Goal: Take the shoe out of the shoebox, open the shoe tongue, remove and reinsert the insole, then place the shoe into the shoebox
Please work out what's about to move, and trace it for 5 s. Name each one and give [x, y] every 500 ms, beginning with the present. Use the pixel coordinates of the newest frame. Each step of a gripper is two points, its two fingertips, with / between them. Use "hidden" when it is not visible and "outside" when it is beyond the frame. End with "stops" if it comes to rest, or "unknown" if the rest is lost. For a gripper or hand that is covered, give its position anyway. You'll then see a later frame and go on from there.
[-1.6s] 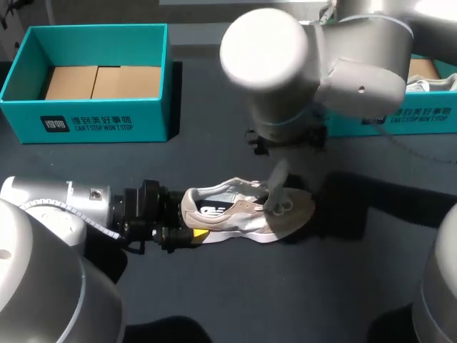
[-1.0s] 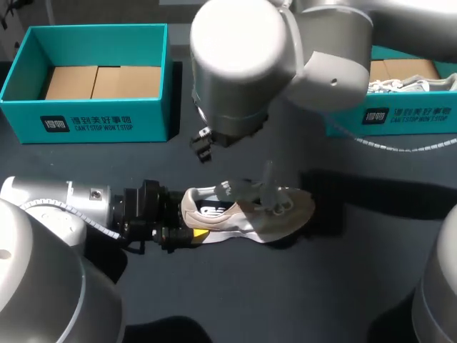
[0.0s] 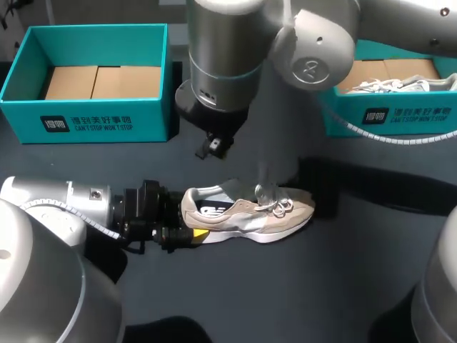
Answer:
black insole with blue underside: [243, 212] [243, 212] [243, 212] [243, 212] [243, 212] [243, 213] [243, 213] [243, 210] [242, 205] [235, 196] [224, 191]
robot's right gripper: [221, 160]/[221, 160] [234, 201]/[234, 201] [230, 198]/[230, 198] [222, 206]/[222, 206] [228, 213]/[229, 200] [224, 219]/[224, 205] [226, 214]/[227, 212] [228, 216]/[228, 216] [236, 199]/[236, 198] [229, 184]/[229, 184] [209, 173]/[209, 173]

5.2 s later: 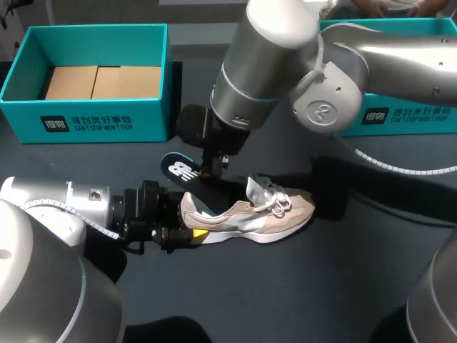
black insole with blue underside: [219, 190] [219, 190] [219, 190] [219, 190] [219, 190] [218, 191] [213, 179] [208, 164] [203, 146] [199, 111] [217, 107]
robot's right gripper: [204, 177]/[204, 174] [206, 192]/[205, 170] [204, 196]/[203, 180] [202, 198]/[202, 181] [200, 189]/[200, 180] [192, 190]/[191, 186] [190, 187]/[190, 186] [181, 150]/[181, 149] [179, 135]/[179, 135] [173, 86]/[173, 86] [194, 84]/[194, 83]

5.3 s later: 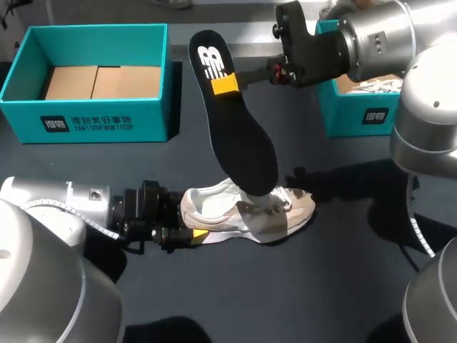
black insole with blue underside: [235, 118] [243, 114] [274, 93] [270, 106] [267, 118] stops
robot's left gripper: [204, 207]/[207, 234] [204, 207]/[207, 234] [204, 207]/[207, 234] [204, 207]/[207, 234] [204, 207]/[207, 234] [204, 208]/[207, 235] [195, 205]/[199, 236] [192, 201]/[195, 233] [185, 192]/[188, 226] [185, 188]/[187, 222] [184, 186]/[185, 217]
robot's right gripper: [212, 91]/[212, 91] [221, 86]/[221, 86] [256, 51]/[255, 52] [247, 61]/[247, 61] [247, 77]/[247, 78] stops

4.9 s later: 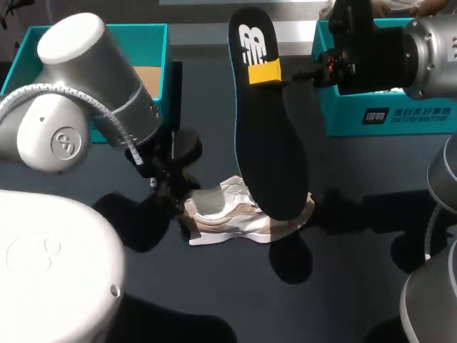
beige and white sneaker: [248, 212] [248, 212] [248, 212] [248, 212] [248, 212] [248, 212] [233, 207] [221, 200] [219, 198] [229, 203] [234, 217]
robot's left gripper: [184, 187]/[185, 218] [188, 183]/[188, 214] [203, 173]/[205, 203] [218, 180]/[221, 199] [229, 190]/[231, 202] [236, 200]/[236, 202] [229, 198]/[228, 199] [218, 186]/[217, 187] [221, 188]/[219, 188] [241, 193]/[239, 193] [242, 206]/[241, 205]

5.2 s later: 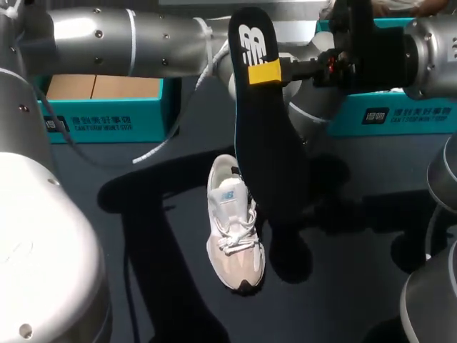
black insole with blue underside: [268, 119] [268, 119] [273, 109] [283, 103] [294, 105] [305, 108] [304, 107] [288, 105] [260, 105] [244, 105] [235, 106]
robot's left gripper: [243, 213]/[242, 213] [259, 208]/[240, 206] [280, 161]/[241, 166] [259, 122]/[218, 133] [233, 101]/[192, 120] [219, 90]/[184, 118] [214, 91]/[186, 125] [220, 91]/[204, 126] [227, 89]/[224, 125] [242, 95]/[242, 111] [243, 101]/[243, 103]
robot's right gripper: [248, 80]/[248, 81] [248, 80]/[248, 81] [249, 78]/[249, 79] [302, 66]/[301, 66] [330, 76]/[329, 78] [310, 70]/[310, 72] [306, 74]/[306, 75] [284, 70]/[283, 71] [252, 77]/[252, 78] [235, 76]/[235, 78] [233, 78]/[233, 86]

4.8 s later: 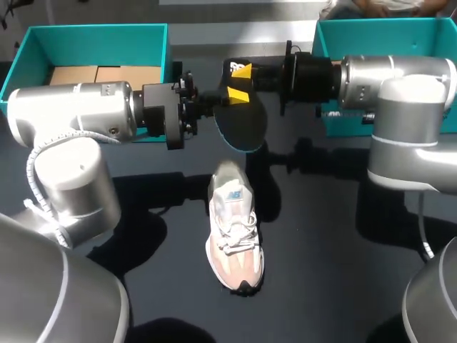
black insole with blue underside: [241, 106] [226, 105] [211, 103] [199, 101] [200, 96] [197, 88] [197, 93] [202, 106] [210, 119] [215, 126] [216, 124]
robot's left gripper: [248, 102]/[248, 105] [226, 103]/[226, 105] [203, 103]/[203, 106] [210, 97]/[209, 101] [209, 99]/[209, 103] [206, 92]/[206, 95] [205, 92]/[205, 93] [208, 100]/[207, 100] [215, 107]/[215, 105] [221, 113]/[221, 110] [223, 109]/[223, 106]
robot's right gripper: [232, 79]/[232, 80] [249, 76]/[249, 100] [293, 72]/[291, 109] [294, 73]/[292, 110] [294, 73]/[292, 110] [294, 73]/[291, 110] [294, 73]/[291, 110] [288, 66]/[296, 100] [275, 63]/[292, 92] [269, 68]/[291, 94] [244, 69]/[279, 90]

